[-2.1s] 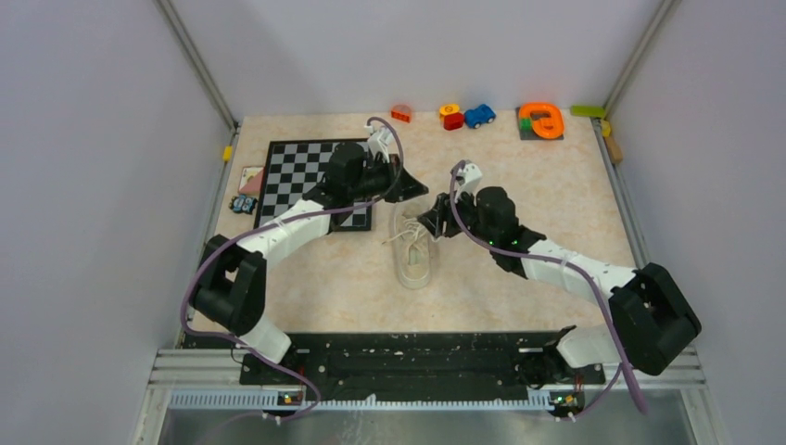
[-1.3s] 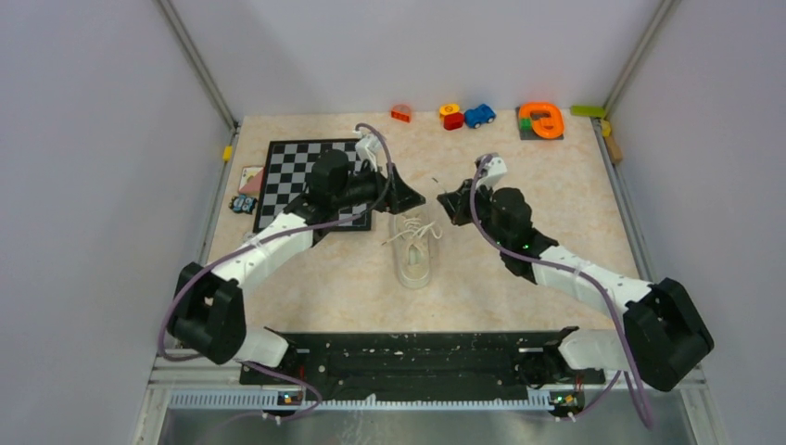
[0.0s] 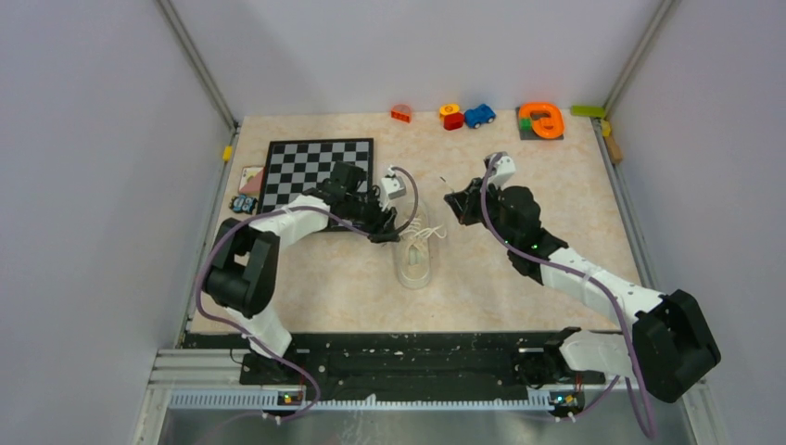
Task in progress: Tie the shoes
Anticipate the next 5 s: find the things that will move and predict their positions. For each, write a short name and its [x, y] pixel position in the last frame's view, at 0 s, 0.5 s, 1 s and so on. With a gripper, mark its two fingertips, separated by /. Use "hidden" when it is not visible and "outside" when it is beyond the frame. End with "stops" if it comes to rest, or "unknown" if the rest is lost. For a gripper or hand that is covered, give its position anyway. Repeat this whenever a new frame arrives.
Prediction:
white shoelace: [420, 229] [418, 228] [414, 226] [411, 225] [410, 226] [409, 222] [406, 224] [402, 227] [400, 230] [397, 239] [396, 248]
robot's left gripper: [395, 228]/[400, 239] [401, 239]/[401, 239] [350, 220]/[350, 220] [352, 230]/[352, 230] [384, 234]/[384, 234] [381, 214]/[381, 214] [417, 188]/[417, 188] [430, 195]/[430, 195] [433, 193]/[433, 193] [434, 195]/[435, 197] [412, 184]/[424, 199]
robot's right gripper: [448, 195]/[448, 195] [456, 192]/[456, 192] [481, 198]/[481, 198] [479, 214]/[479, 214] [426, 180]/[426, 180] [383, 189]/[383, 189] [344, 246]/[344, 246] [342, 260]/[342, 260] [337, 264]/[337, 264] [344, 273]/[352, 257] [400, 245]/[409, 236]

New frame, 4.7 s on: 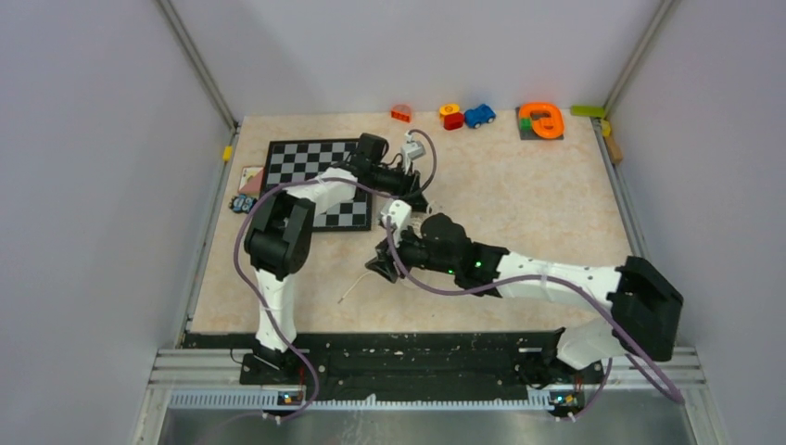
robot's left gripper: [426, 202]/[431, 210] [390, 173]/[409, 191] [372, 211]/[391, 221] [389, 230]/[400, 237] [401, 232]/[410, 239] [408, 236]/[408, 236] stops
robot's right gripper: [367, 263]/[375, 248] [420, 236]/[429, 230] [419, 237]/[426, 232] [420, 238]/[427, 232] [416, 234]/[421, 228] [421, 235]/[425, 231] [418, 234]/[422, 230] [418, 235]/[421, 231] [413, 245]/[416, 240] stops

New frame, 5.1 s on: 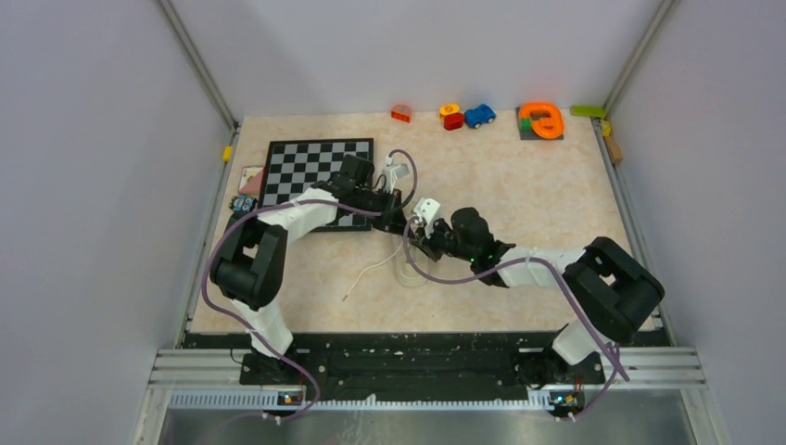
robot's right gripper: [409, 240]/[410, 238] [410, 240]/[410, 240] [409, 244]/[413, 237] [406, 246]/[409, 239] [405, 240]/[405, 240] [406, 247]/[406, 247] [391, 233]/[390, 232] [402, 240]/[408, 231] [400, 264]/[403, 252] [396, 256]/[400, 244] [396, 254]/[396, 254]

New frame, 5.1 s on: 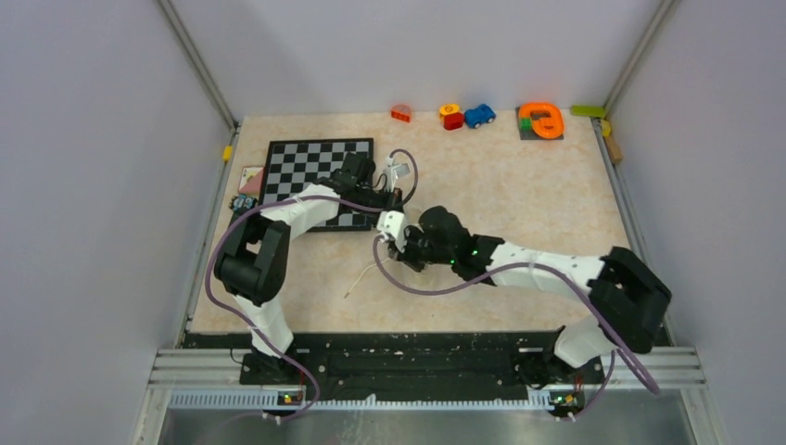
robot's left gripper: [413, 235]/[413, 235] [413, 235]/[413, 235] [412, 235]/[414, 235] [411, 233]/[417, 234] [404, 235]/[414, 239] [406, 238]/[414, 244] [398, 231]/[405, 236] [398, 231]/[405, 236] [400, 234]/[407, 239] [407, 237]/[413, 243] [413, 233]/[418, 239]
robot's right gripper: [390, 253]/[390, 253] [403, 223]/[404, 221] [420, 231]/[428, 223] [423, 229]/[432, 222] [426, 236]/[436, 228] [428, 237]/[436, 229] [422, 245]/[427, 237] [416, 241]/[419, 236] [419, 235]/[419, 235] stops

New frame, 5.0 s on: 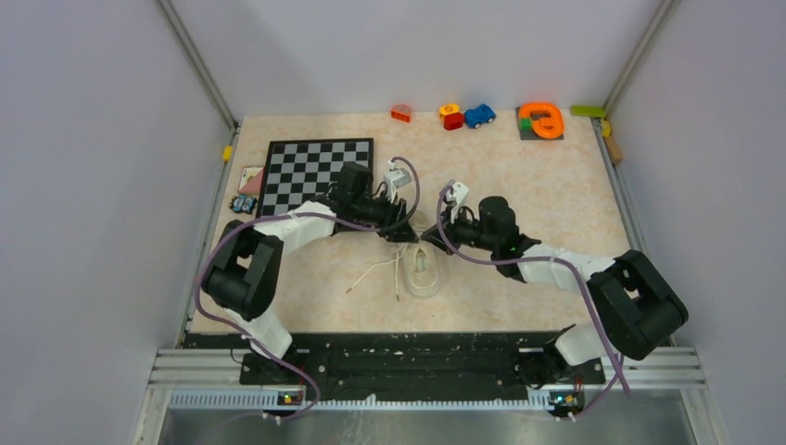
robot's right gripper: [422, 234]/[422, 234] [425, 230]/[425, 230] [426, 230]/[426, 230] [427, 228]/[427, 228] [428, 227]/[431, 224] [412, 267]/[421, 261] [397, 282]/[409, 279] [398, 280]/[404, 279] [404, 256]/[404, 256] [420, 243]/[420, 243] [413, 239]/[413, 239]

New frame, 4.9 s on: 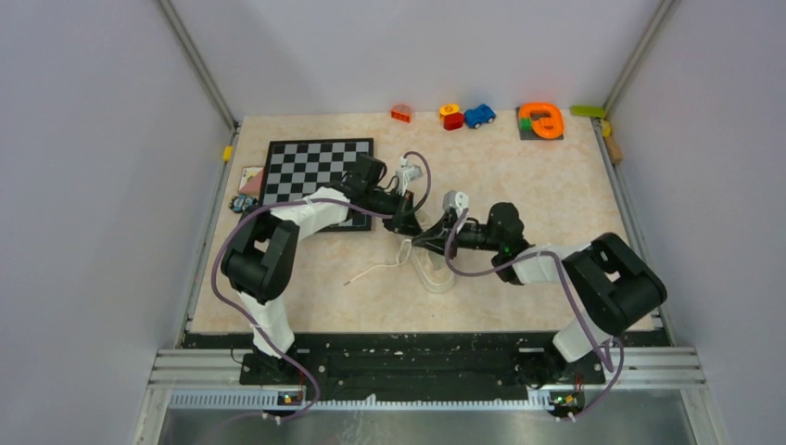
robot's right gripper: [412, 240]/[412, 240] [412, 237]/[412, 237] [419, 230]/[419, 230] [418, 232]/[418, 231] [417, 235]/[417, 234] [421, 234]/[421, 233] [431, 220]/[432, 213] [436, 223]/[458, 208] [421, 221]/[449, 237] [414, 240]/[424, 249] [416, 245]/[424, 252]

